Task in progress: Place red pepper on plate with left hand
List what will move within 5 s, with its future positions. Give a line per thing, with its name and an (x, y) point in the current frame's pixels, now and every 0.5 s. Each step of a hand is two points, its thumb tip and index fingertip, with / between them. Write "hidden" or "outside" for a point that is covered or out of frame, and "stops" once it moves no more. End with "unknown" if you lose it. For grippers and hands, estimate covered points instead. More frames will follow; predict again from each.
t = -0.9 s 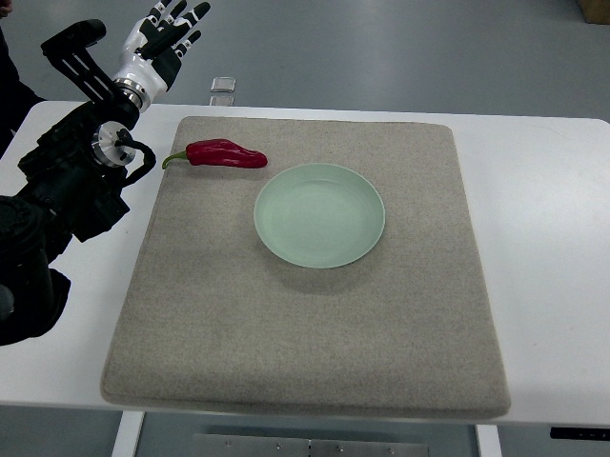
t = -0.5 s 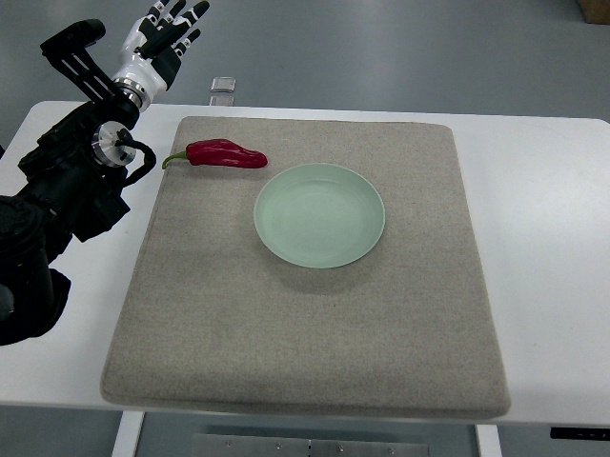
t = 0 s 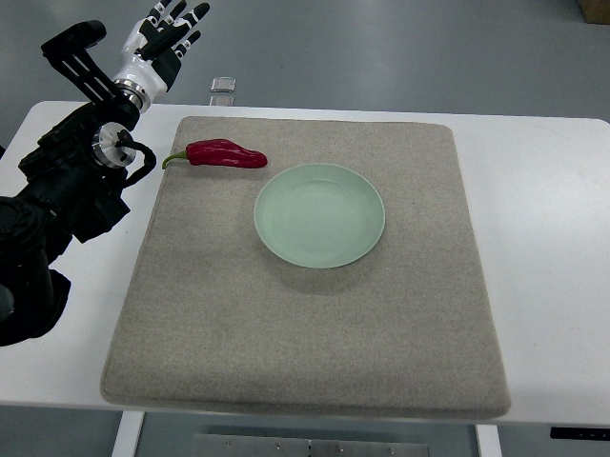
left robot hand: (208, 6)/(171, 0) (221, 12)/(182, 0) (266, 68)/(242, 28) (276, 107)/(271, 50) (246, 146)/(265, 84) (225, 167)/(253, 111) (216, 177)/(245, 125) (218, 173)/(243, 131) (222, 169)/(245, 136) (222, 169)/(239, 148) (229, 161)/(245, 145)

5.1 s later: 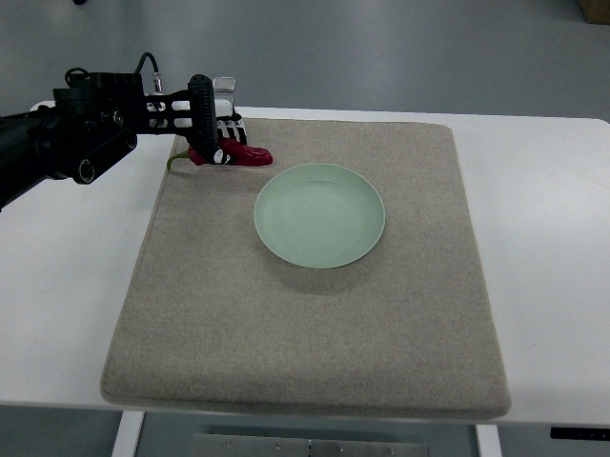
red pepper: (227, 153) (259, 166) (291, 178) (323, 190) (332, 196) stops
left robot hand: (231, 159)/(246, 144) (263, 172)/(279, 157) (294, 186)/(312, 170) (326, 199)/(345, 183) (322, 206)/(356, 177) (288, 164)/(323, 116) (255, 109)/(271, 41) (256, 25)/(226, 0) (235, 34)/(195, 9) (201, 3)/(169, 0) (204, 17)/(175, 10)

